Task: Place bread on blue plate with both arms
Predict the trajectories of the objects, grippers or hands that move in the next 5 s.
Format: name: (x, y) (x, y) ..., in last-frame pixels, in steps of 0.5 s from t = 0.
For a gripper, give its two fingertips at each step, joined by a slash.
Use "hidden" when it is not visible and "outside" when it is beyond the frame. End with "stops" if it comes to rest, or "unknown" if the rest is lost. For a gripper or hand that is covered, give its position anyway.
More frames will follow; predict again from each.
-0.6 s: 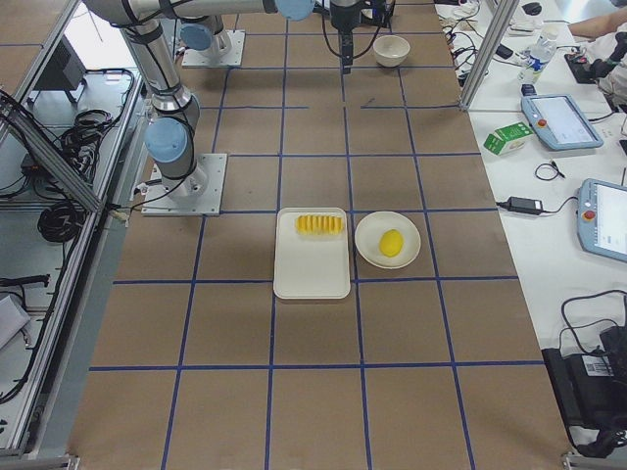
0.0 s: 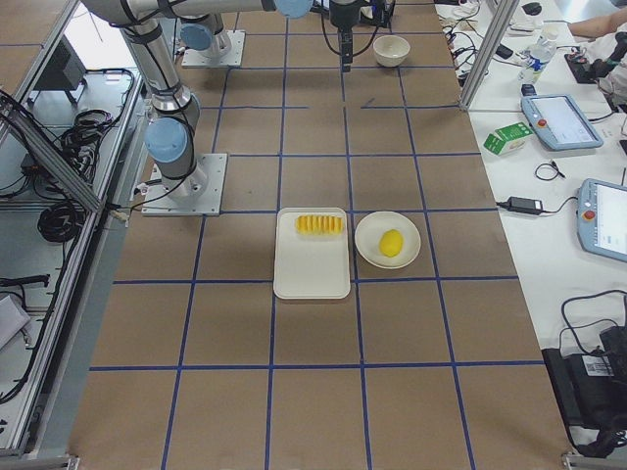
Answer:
yellow ridged bread: (319, 224) (319, 224) (319, 224) (319, 224) (319, 224) (319, 224) (319, 224) (319, 223) (317, 221) (317, 218) (321, 208)
right gripper: (347, 72)/(347, 68) (339, 92)/(340, 86) (332, 111)/(334, 105) (325, 130)/(327, 124) (324, 186)/(325, 180) (323, 217)/(324, 210) (323, 229)/(324, 221) (323, 231)/(324, 222) (321, 227)/(322, 219) (321, 222)/(322, 215) (326, 212)/(327, 204)

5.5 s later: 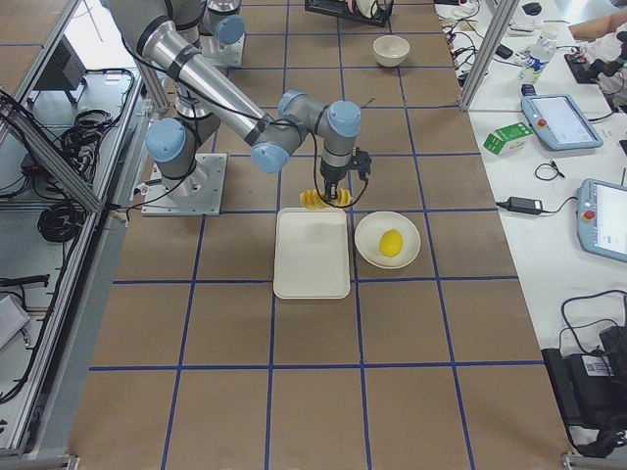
yellow ridged bread: (325, 198) (334, 184) (341, 166) (345, 143) (348, 121) (342, 107) (336, 92) (336, 96) (337, 102) stops
blue plate: hidden hidden (349, 40) (345, 72) (342, 99) stops
right gripper: (330, 202)/(331, 194) (339, 187)/(340, 179) (346, 169)/(347, 161) (350, 146)/(351, 138) (353, 124)/(353, 117) (346, 110)/(346, 103) (339, 95)/(339, 89) (341, 99)/(341, 93) (343, 105)/(344, 99) (346, 104)/(347, 98) (348, 103)/(349, 97)
left gripper: outside outside (342, 25)/(342, 22) (341, 57)/(341, 54) (341, 85)/(341, 81) (341, 86)/(341, 82) (341, 86)/(341, 82) (341, 85)/(341, 81) (341, 84)/(341, 79) outside outside

